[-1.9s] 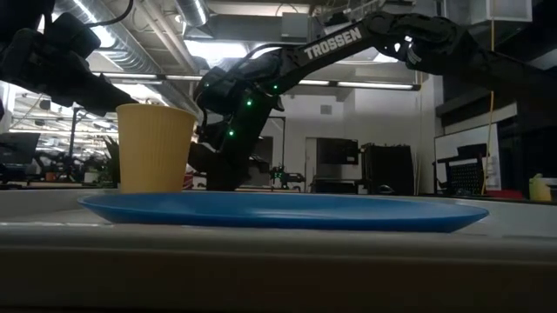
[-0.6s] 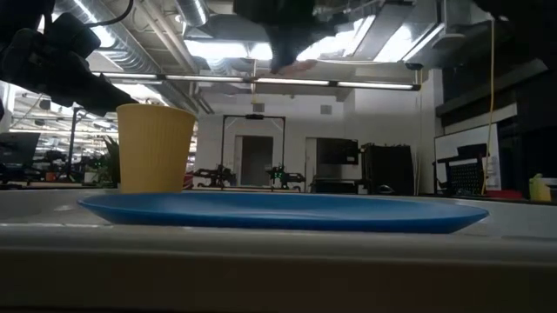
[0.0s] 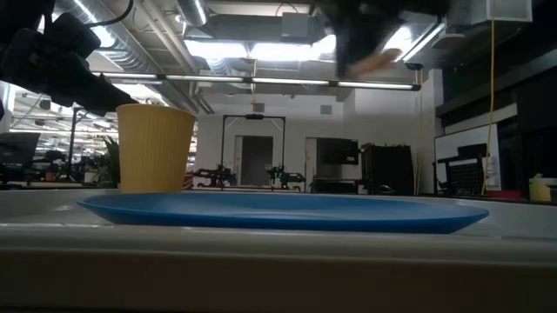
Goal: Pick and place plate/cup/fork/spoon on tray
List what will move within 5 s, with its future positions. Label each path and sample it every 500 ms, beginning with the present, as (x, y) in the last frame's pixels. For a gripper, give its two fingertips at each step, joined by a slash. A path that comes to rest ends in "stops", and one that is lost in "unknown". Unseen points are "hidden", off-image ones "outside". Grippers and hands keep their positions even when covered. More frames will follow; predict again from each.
fork with wooden handle: (366, 66) (464, 127) (501, 197) (510, 204) (510, 213) (510, 222) stops
robot's right gripper: (343, 67)/(351, 68) (445, 124)/(458, 125) (502, 197)/(517, 196) (526, 195)/(547, 194) (498, 185)/(525, 184) (351, 105)/(368, 108) (282, 128)/(294, 127) (274, 149)/(284, 149) (283, 180)/(292, 181) (284, 187)/(293, 188) (286, 191)/(295, 192)

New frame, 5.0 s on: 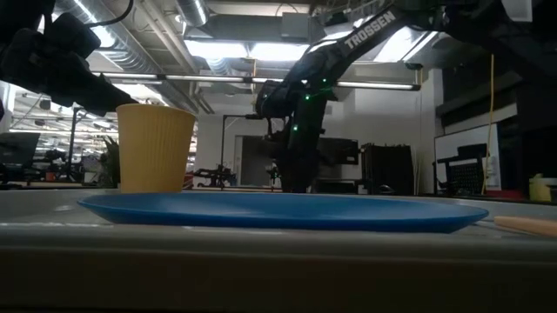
robot's right gripper: (286, 191)/(295, 192) (289, 202)/(296, 202) (291, 203)/(292, 203) (287, 194)/(287, 194) (284, 188)/(285, 188) (268, 178)/(269, 178) (269, 178)/(271, 178) (271, 179)/(276, 180) (269, 194)/(275, 194) (270, 184)/(275, 184) (278, 194)/(283, 193)

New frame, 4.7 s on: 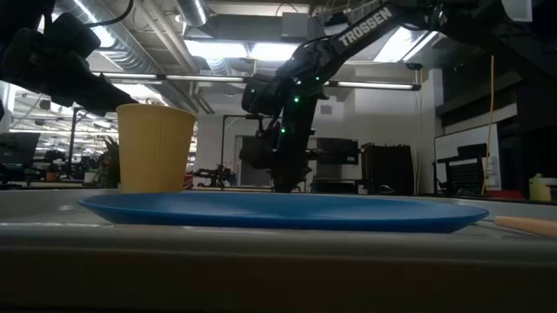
metal spoon: hidden hidden hidden hidden hidden (425, 171) (472, 207) (473, 213) (472, 218) (470, 223) (470, 223)
robot's right gripper: (278, 190)/(283, 190) (279, 198)/(284, 198) (281, 201)/(282, 201) (278, 165)/(278, 165) (338, 127)/(338, 127) (422, 142)/(423, 142) (468, 205)/(469, 205) (464, 207)/(471, 207) (466, 209)/(476, 209) (461, 208)/(481, 208) (385, 64)/(404, 71)

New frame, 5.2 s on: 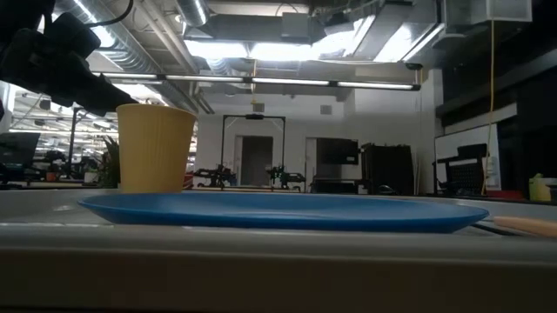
robot's right gripper: outside/(324, 7) outside outside (328, 60)/(322, 66) (391, 66)/(384, 73) (431, 82)/(422, 89) (434, 104)/(428, 110) (436, 105)/(432, 110) (443, 78)/(438, 84) (445, 65)/(440, 72) (446, 64)/(440, 71)

